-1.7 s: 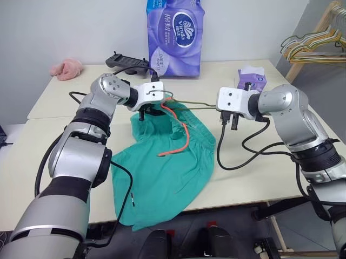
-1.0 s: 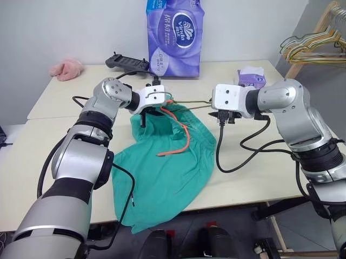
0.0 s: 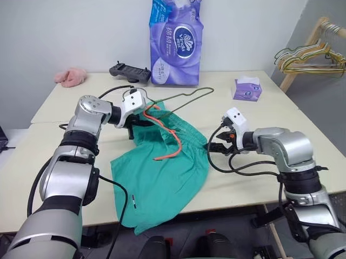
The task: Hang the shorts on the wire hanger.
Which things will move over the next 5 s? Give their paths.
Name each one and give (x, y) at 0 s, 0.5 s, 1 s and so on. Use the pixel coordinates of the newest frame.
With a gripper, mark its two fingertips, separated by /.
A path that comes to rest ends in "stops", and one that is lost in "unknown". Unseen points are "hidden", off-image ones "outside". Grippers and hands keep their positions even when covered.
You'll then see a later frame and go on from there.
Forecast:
green shorts with orange drawstring: (158, 168) (159, 167) (162, 166) (171, 165) (177, 165) (176, 163) (179, 160) (182, 160) stops
green wire hanger: (160, 106) (159, 105) (158, 107) (158, 116) (157, 125) (159, 126) (163, 122) (164, 124) (164, 126) (164, 126) (167, 128)
left gripper: (155, 124)/(154, 121) (154, 123)/(153, 120) (154, 125)/(153, 122) (152, 136)/(152, 133) (148, 144)/(148, 141) (147, 143)/(147, 139) (149, 141)/(149, 137) (151, 139)/(151, 136) (152, 139)/(152, 136) stops
right gripper: (203, 146)/(216, 136) (199, 148)/(205, 143) (204, 147)/(206, 145) (217, 141)/(219, 138) (215, 134)/(217, 131) (204, 127)/(206, 124) (197, 126)/(199, 119) (202, 130)/(204, 113) (217, 133)/(220, 112) (215, 142)/(217, 123) (207, 147)/(209, 128)

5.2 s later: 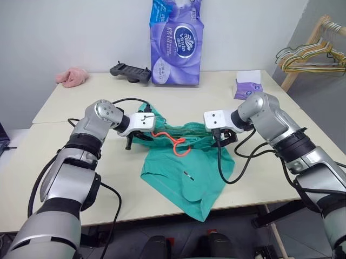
right gripper: (205, 147)/(207, 128) (217, 148)/(217, 128) (215, 143)/(216, 130) (209, 134)/(209, 131) (211, 134)/(212, 131) (213, 133)/(214, 130) (212, 136)/(213, 127) (211, 139)/(213, 124) (213, 133)/(214, 131) (205, 129)/(207, 126) (199, 132)/(199, 129)

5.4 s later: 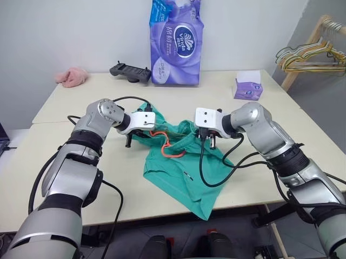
green shorts with orange drawstring: (185, 159) (185, 159) (186, 158) (186, 158) (186, 157) (186, 157) (185, 156) (187, 153) (189, 148) (192, 142) (237, 144)
green wire hanger: (168, 131) (168, 131) (170, 128) (170, 127) (171, 127) (172, 126) (173, 125) (179, 121) (190, 110) (203, 97) (255, 99)
left gripper: (150, 137)/(151, 134) (151, 137)/(151, 134) (154, 136)/(154, 133) (155, 135)/(155, 132) (156, 135)/(156, 131) (156, 134)/(156, 131) (156, 134)/(156, 130) (158, 133)/(156, 124) (160, 129)/(155, 115) (166, 126)/(159, 107) (200, 128)/(190, 109)
right gripper: (194, 134)/(194, 131) (191, 135)/(192, 131) (188, 139)/(191, 123) (205, 142)/(208, 123) (203, 140)/(204, 123) (195, 135)/(196, 127) (194, 132)/(194, 128) (198, 130)/(199, 128) (207, 129)/(208, 126) (218, 129)/(219, 126) (264, 140)/(266, 138)

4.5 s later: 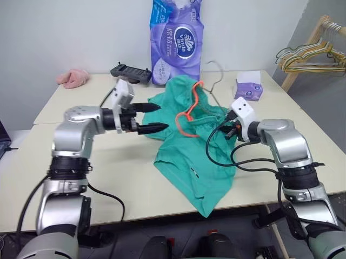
green shorts with orange drawstring: (192, 141) (241, 144) (289, 147) (324, 163) (336, 177) (334, 180) (330, 182) (333, 170) (336, 163) hidden hidden
green wire hanger: (205, 95) (259, 100) (313, 104) hidden hidden hidden hidden hidden hidden hidden hidden
left gripper: (169, 126)/(161, 107) (203, 129)/(193, 109) (236, 132)/(224, 110) (271, 131)/(256, 108) (279, 118)/(262, 96) (279, 115)/(261, 93) (279, 115)/(262, 93) (264, 112)/(242, 94) (215, 116)/(185, 106) (136, 131)/(105, 133) (146, 124)/(115, 125)
right gripper: (220, 129)/(221, 126) (267, 141)/(269, 139) (315, 153)/(317, 151) outside outside outside outside outside (246, 118)/(289, 115) (194, 115)/(227, 110) (210, 119)/(242, 117)

